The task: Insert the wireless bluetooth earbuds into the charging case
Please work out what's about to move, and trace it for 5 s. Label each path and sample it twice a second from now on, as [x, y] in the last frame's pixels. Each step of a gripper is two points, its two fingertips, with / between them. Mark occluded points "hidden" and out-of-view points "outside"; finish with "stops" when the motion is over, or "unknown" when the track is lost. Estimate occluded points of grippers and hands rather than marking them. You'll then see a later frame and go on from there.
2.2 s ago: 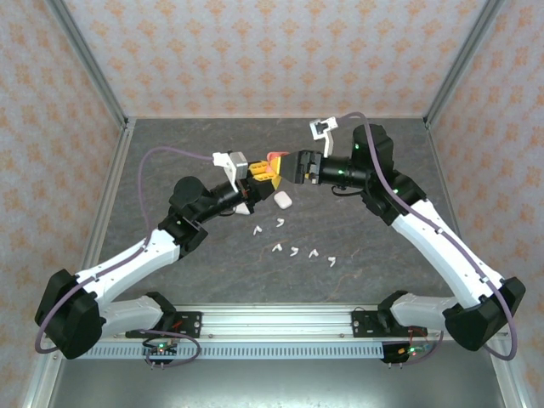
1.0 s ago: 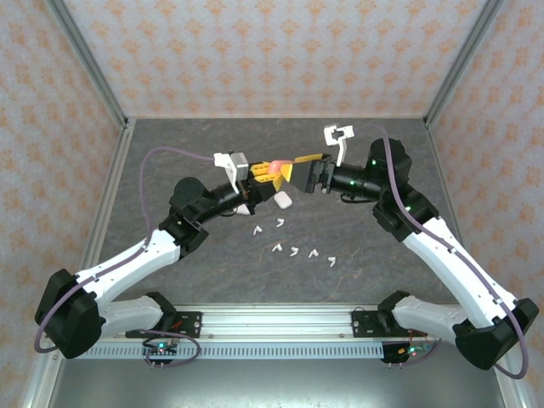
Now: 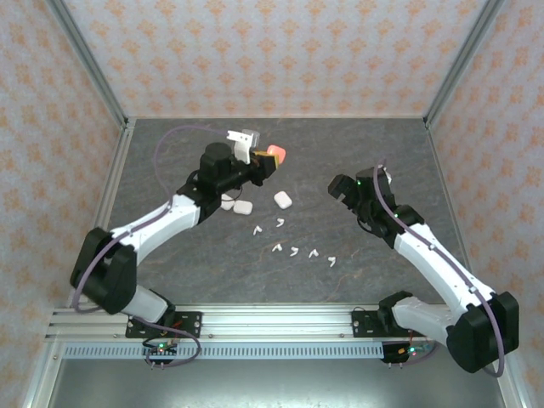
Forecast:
pink charging case: [275, 155] [276, 165] [276, 178] [276, 180] [276, 181] [276, 181] [276, 181] [276, 181] [276, 181] [276, 181] hidden
robot's left gripper: [273, 156]/[277, 157] [274, 166]/[278, 165] [273, 179]/[279, 176] [257, 176]/[270, 172] [201, 158]/[224, 152] [176, 167]/[204, 160] [177, 171]/[205, 164] [184, 171]/[213, 166] [213, 162]/[233, 164] [244, 173]/[257, 179] [261, 174]/[272, 181]
robot's right gripper: [337, 184]/[362, 201] [332, 185]/[358, 201] [326, 178]/[354, 189] [319, 182]/[349, 187] [283, 199]/[311, 193] [275, 203]/[297, 195] [277, 207]/[292, 201] [280, 206]/[289, 200] [287, 183]/[294, 173] [291, 183]/[293, 170] [287, 182]/[288, 169]

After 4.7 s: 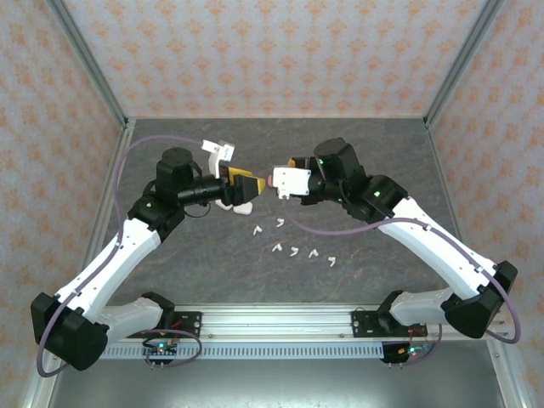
white charging case: hidden hidden hidden hidden hidden hidden [271, 188] [274, 188] [277, 188] [269, 190] [261, 201]
robot's left gripper: [252, 175]/[264, 182] [265, 176]/[275, 181] [273, 179]/[279, 182] [277, 180]/[281, 183] [279, 182]/[282, 184] [268, 186]/[270, 190] [268, 190]/[271, 194] [273, 187]/[276, 192] [276, 192]/[278, 197] [264, 196]/[266, 201] [258, 206]/[260, 212]
robot's right gripper: [290, 180]/[291, 167] [286, 180]/[287, 167] [284, 181]/[285, 168] [285, 182]/[285, 169] [284, 188]/[286, 169] [292, 206]/[303, 167] [285, 198]/[303, 163] [280, 184]/[296, 154] [285, 173]/[303, 144] [313, 183]/[340, 176] [315, 224]/[332, 226]

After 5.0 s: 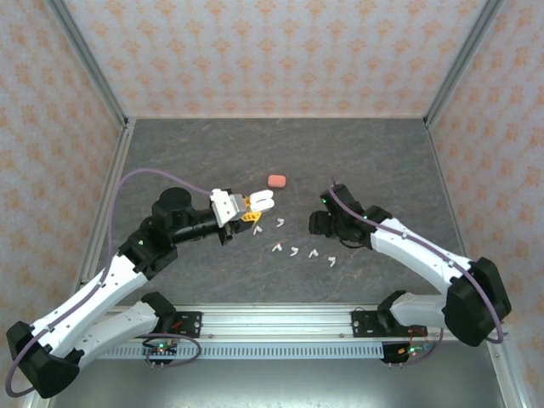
white charging case: [261, 201] [264, 205] [266, 208] [267, 208] [268, 208] [268, 209] [267, 211] [270, 206] [272, 201] stops
white earbud: [314, 253] [314, 253] [314, 253] [314, 253] [314, 253] [314, 254] hidden [309, 206] hidden hidden hidden
robot's left gripper: [258, 206]/[260, 212] [263, 212]/[265, 218] [264, 213]/[265, 218] [264, 213]/[265, 218] [264, 213]/[265, 219] [264, 213]/[265, 219] [263, 215]/[265, 221] [266, 212]/[268, 217] [272, 206]/[274, 210] stops
robot's right gripper: [315, 223]/[332, 225] [312, 240]/[325, 242] [313, 246]/[324, 248] [313, 248]/[322, 249] [309, 247]/[318, 248] [311, 251]/[320, 252] [313, 248]/[318, 248] [315, 210]/[319, 211] [284, 185]/[288, 184] [270, 191]/[274, 188] [270, 195]/[274, 192]

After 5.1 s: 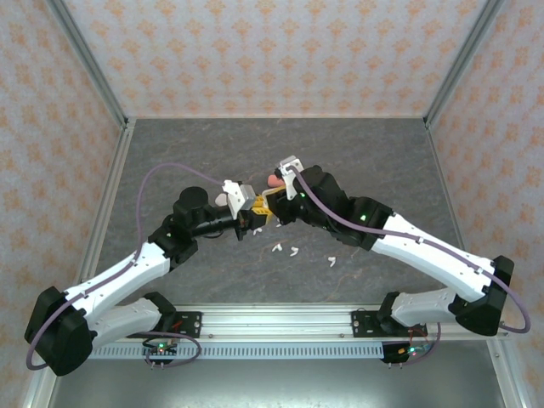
robot's right gripper: [270, 195]/[274, 193] [266, 199]/[272, 196] [277, 189]/[294, 183] [337, 204]/[356, 210] [338, 251]/[352, 257] [326, 252]/[339, 256] [324, 253]/[338, 256] [326, 257]/[337, 259] [328, 253]/[333, 253] [310, 213]/[315, 213] [297, 183]/[302, 181]

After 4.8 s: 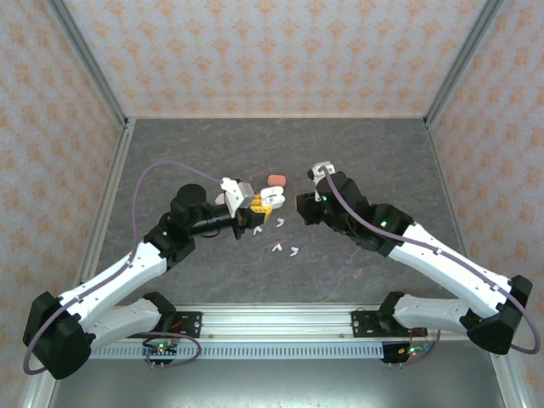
white charging case: [272, 198] [275, 189] [275, 188] [275, 187] stops
white earbud: [268, 201] [270, 192] [271, 191] [271, 190] [271, 190] [271, 189] [270, 186] [270, 183] hidden [268, 185] hidden
robot's left gripper: [270, 203]/[272, 208] [272, 194]/[274, 199] [274, 193]/[276, 198] [273, 193]/[276, 197] [274, 192]/[276, 196] [274, 192]/[276, 195] [274, 186]/[276, 191] stops
robot's right gripper: [300, 197]/[306, 196] [290, 170]/[295, 167] [282, 174]/[287, 170] [280, 182]/[285, 178] [282, 184]/[287, 181] [280, 186]/[288, 181] [280, 182]/[298, 172] [277, 179]/[296, 171] [266, 183]/[281, 177] [269, 179]/[280, 171] [274, 182]/[285, 172]

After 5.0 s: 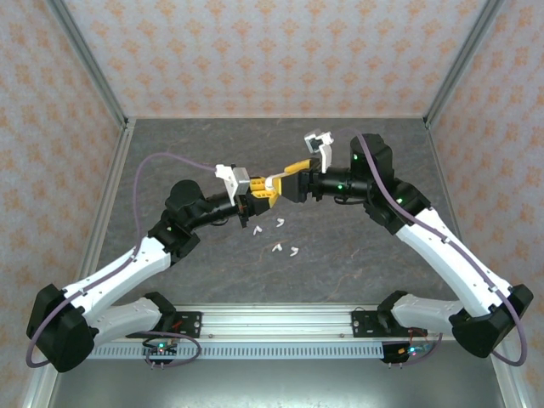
white charging case: [275, 183] [275, 179] [267, 167] [256, 158] [253, 170] [258, 180] [259, 182] [259, 183] [259, 183] hidden hidden
robot's left gripper: [275, 185]/[277, 190] [275, 184]/[277, 188] [265, 173]/[268, 176] [256, 155]/[259, 156] [254, 170]/[257, 169] [255, 181]/[260, 180] [246, 182]/[258, 181] [226, 152]/[239, 151] [187, 153]/[201, 149] [178, 169]/[193, 166] [179, 175]/[194, 172]
robot's right gripper: [274, 182]/[285, 172] [286, 180]/[303, 168] [326, 176]/[360, 181] [333, 193]/[366, 200] [332, 193]/[364, 200] [332, 194]/[364, 201] [336, 195]/[368, 204] [306, 190]/[338, 188] [269, 196]/[288, 185] [244, 213]/[257, 201] [240, 213]/[253, 200]

